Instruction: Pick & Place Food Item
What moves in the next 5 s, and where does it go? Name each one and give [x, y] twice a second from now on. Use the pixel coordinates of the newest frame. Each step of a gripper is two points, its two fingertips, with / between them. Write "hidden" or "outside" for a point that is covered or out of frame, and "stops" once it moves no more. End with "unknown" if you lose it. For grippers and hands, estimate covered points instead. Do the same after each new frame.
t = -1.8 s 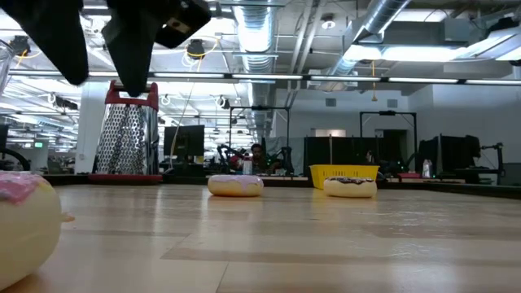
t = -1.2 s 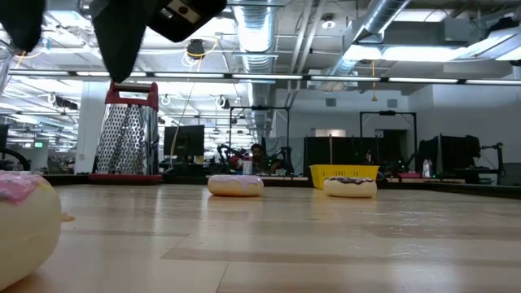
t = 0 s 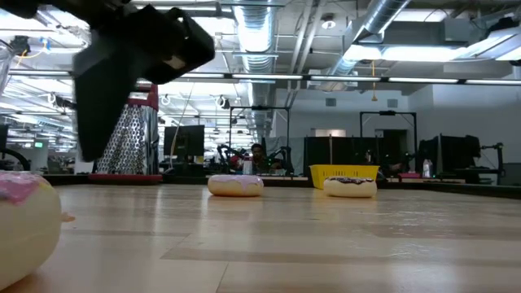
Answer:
pink frosted donut: [23, 228] [22, 227] [22, 227] [22, 227] [20, 226] [28, 202] [156, 77] hidden hidden hidden hidden
robot's left gripper: [129, 197]/outside [152, 175]/[50, 165] [122, 198]/outside [120, 212]/outside [84, 240]/outside [62, 283]/outside [215, 89]/[205, 89] outside outside outside outside

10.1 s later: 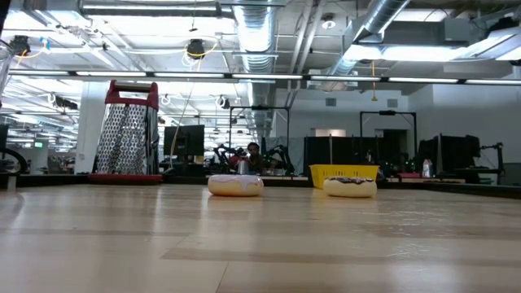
pink frosted donut: hidden hidden hidden hidden hidden [374, 23] [365, 49] [360, 92] [356, 127] [348, 139] [339, 144]
robot's right gripper: outside outside outside outside outside outside [372, 48]/[372, 47] [362, 86]/[360, 82] [355, 123]/[351, 118] [346, 136]/[343, 132] [337, 140]/[334, 135]

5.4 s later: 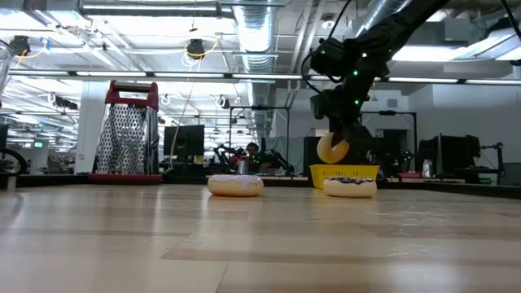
pink frosted donut: [333, 148] [331, 150] [332, 162] [330, 168] [332, 168] [337, 173] stops
robot's right gripper: [333, 144]/[331, 139] [330, 145]/[329, 142] [331, 152]/[331, 148] [326, 170]/[325, 164] [330, 156]/[329, 151] [323, 149]/[324, 144] [336, 153]/[338, 149] [339, 154]/[341, 150] [339, 154]/[341, 151] [338, 155]/[340, 152] [340, 159]/[342, 156]

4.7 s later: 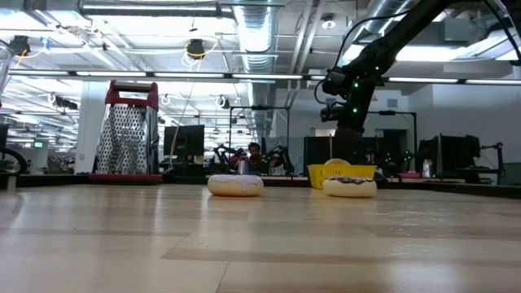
robot's right gripper: [340, 158]/[342, 155] [338, 159]/[339, 156] [334, 154]/[337, 151] [337, 157]/[340, 155] [334, 159]/[336, 157] [337, 163]/[339, 161] [329, 150]/[330, 148] [308, 123]/[309, 124] [317, 135]/[317, 137] [337, 144]/[339, 146] [338, 102]/[341, 104]

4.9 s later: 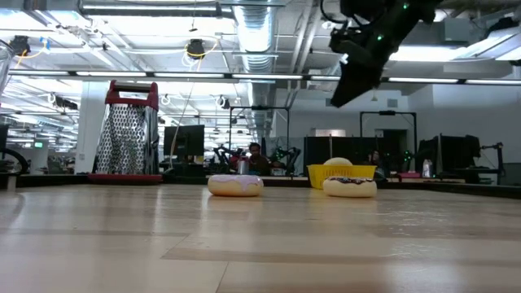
robot's right gripper: [331, 106]/[334, 107] [343, 75]/[344, 85] [377, 28]/[374, 45] outside/[419, 12] [351, 40]/[352, 49] [345, 99]/[348, 98] [350, 139]/[355, 135] [327, 124]/[335, 131] [334, 145]/[343, 150] [331, 147]/[339, 153] [326, 146]/[334, 153]

